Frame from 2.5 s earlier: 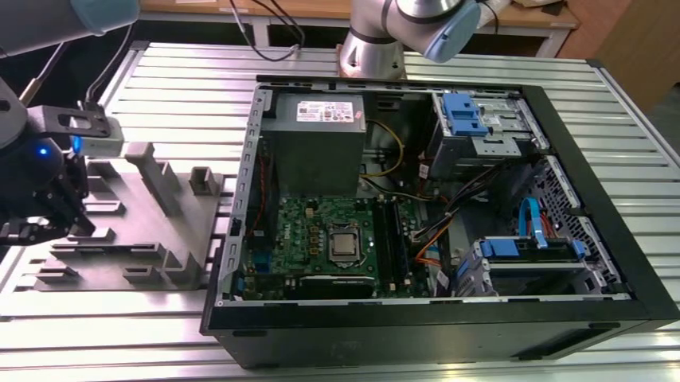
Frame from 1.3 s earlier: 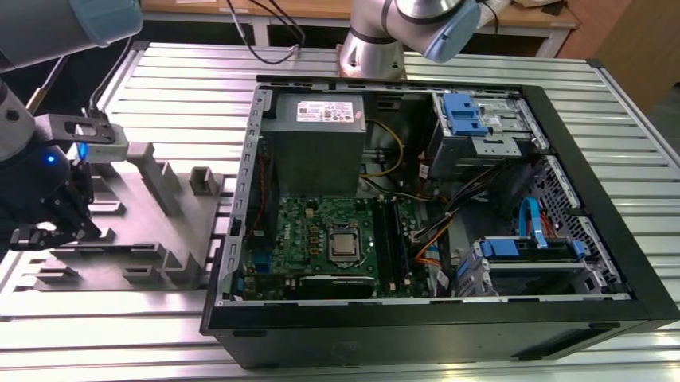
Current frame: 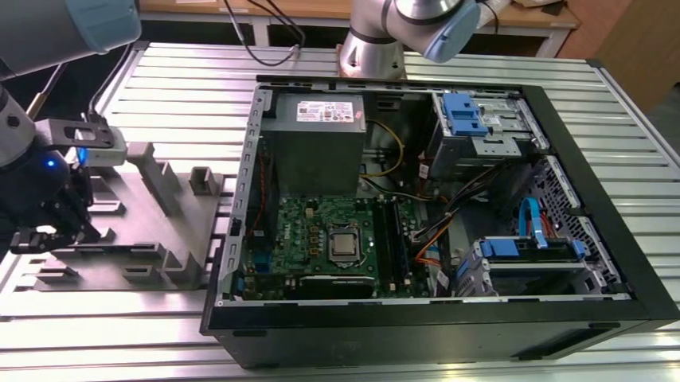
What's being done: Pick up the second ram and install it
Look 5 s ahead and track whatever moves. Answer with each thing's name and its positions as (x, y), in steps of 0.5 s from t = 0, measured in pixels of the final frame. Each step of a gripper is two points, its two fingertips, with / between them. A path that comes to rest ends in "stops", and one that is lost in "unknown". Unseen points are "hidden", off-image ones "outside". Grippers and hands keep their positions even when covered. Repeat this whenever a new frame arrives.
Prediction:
gripper: (94, 240)/(94, 240) (96, 242)/(96, 242) (97, 243)/(97, 243) (98, 243)/(98, 243) (98, 242)/(97, 244) (101, 236)/(94, 251) (102, 237)/(95, 252) stops

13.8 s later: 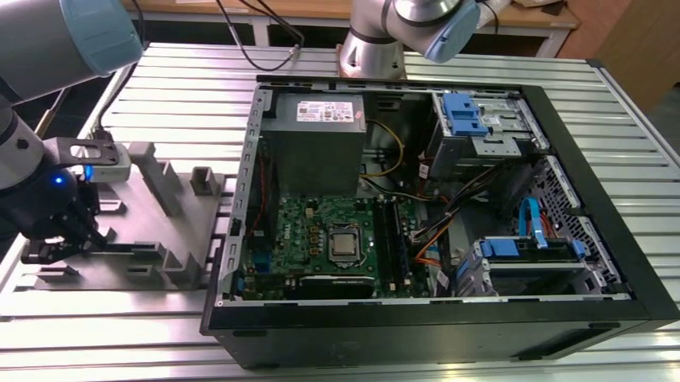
RAM stick: (105, 248) (105, 248) (105, 248) (105, 248) (105, 247) (103, 246) (100, 243) (97, 240) (94, 238) (89, 232) (84, 226)
gripper: (101, 246)/(101, 246) (101, 246)/(101, 246) (101, 246)/(101, 246) (101, 246)/(101, 246) (101, 245)/(101, 245) (100, 245)/(100, 245) (98, 242)/(98, 242) (95, 239)/(95, 239) (91, 234)/(91, 234) (86, 229)/(86, 229) (81, 224)/(81, 224)

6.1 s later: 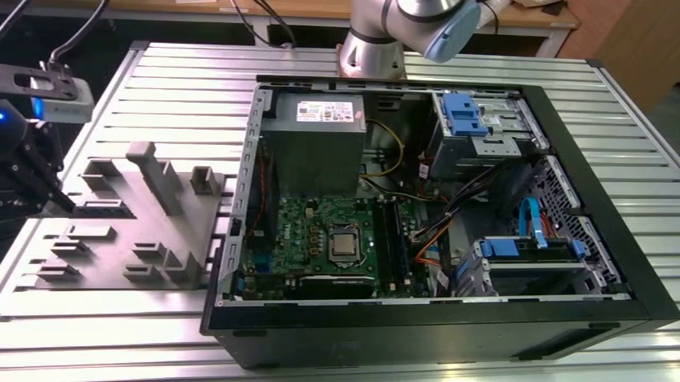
RAM stick: (74, 212) (69, 205) (64, 197) (58, 189) (52, 182) (45, 173) (37, 163) (33, 157) (29, 153) (26, 148) (23, 143)
gripper: (68, 210)/(68, 210) (63, 203)/(63, 203) (56, 195)/(56, 195) (49, 187)/(49, 187) (41, 178)/(41, 178) (32, 168)/(32, 168) (22, 157)/(22, 157) (12, 146)/(12, 146) (3, 137)/(3, 137) stops

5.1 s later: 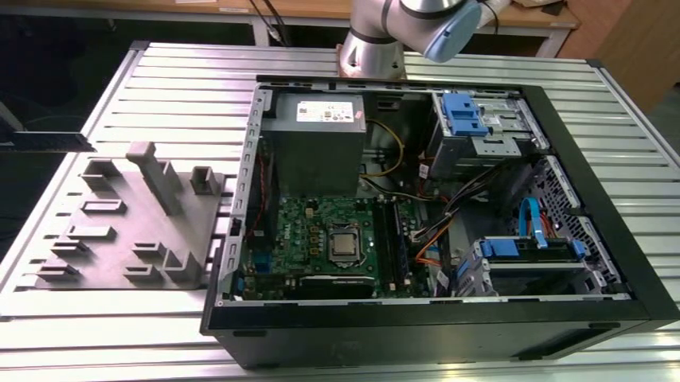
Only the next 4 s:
RAM stick: (22, 142) (34, 142) (54, 143) (75, 143) (95, 143) (118, 143) (138, 143) (160, 143) (183, 143)
gripper: (8, 137)/(8, 137) (21, 137)/(21, 137) (38, 137)/(38, 137) (59, 137)/(59, 137) (82, 138)/(82, 138) (106, 138)/(106, 138) (131, 138)/(131, 138) (155, 139)/(155, 139) (179, 139)/(179, 139)

